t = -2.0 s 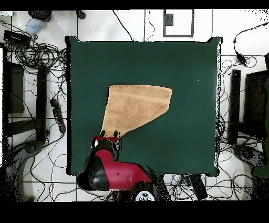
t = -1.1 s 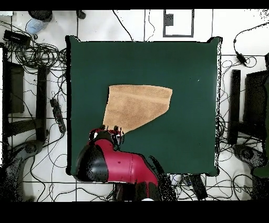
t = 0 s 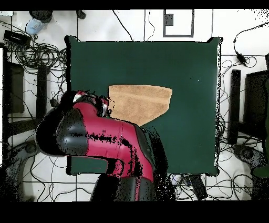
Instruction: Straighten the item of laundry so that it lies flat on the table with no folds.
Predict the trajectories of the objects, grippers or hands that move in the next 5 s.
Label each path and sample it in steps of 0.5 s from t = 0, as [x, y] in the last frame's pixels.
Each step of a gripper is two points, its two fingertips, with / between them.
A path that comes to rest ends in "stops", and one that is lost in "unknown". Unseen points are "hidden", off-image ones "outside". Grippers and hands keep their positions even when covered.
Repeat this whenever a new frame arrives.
gripper: [90, 91]/[101, 95] [103, 80]/[114, 86] [105, 70]/[115, 75] [102, 59]/[112, 64] [104, 46]/[114, 50] [114, 36]/[124, 41] [131, 40]/[139, 45] [138, 41]/[146, 46] [128, 44]/[137, 49] [119, 46]/[128, 51] [119, 47]/[128, 51]

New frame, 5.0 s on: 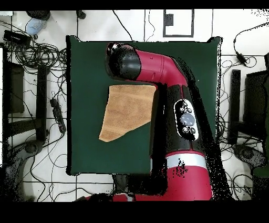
gripper: [119, 47]/[128, 51] [122, 48]/[131, 52] [125, 49]/[134, 53] [123, 58]/[132, 61] [121, 67]/[130, 70] [120, 68]/[128, 71] [119, 66]/[128, 69] [119, 71]/[126, 74] [118, 80]/[125, 83] [115, 89]/[123, 92] [114, 89]/[121, 92]

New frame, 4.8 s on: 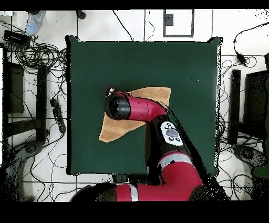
tan towel: [132, 110] [132, 108] [132, 108] [132, 108] [132, 108] [132, 108] [131, 107] [131, 106] [130, 105] [130, 105] [128, 103]
gripper: [114, 89]/[122, 92] [112, 89]/[120, 92] [109, 91]/[117, 94] [110, 87]/[119, 91] [116, 84]/[124, 88] [116, 86]/[124, 90] [115, 89]/[122, 93] [115, 89]/[122, 92] [120, 90]/[120, 90] [120, 90]/[120, 90] [116, 88]/[116, 89]

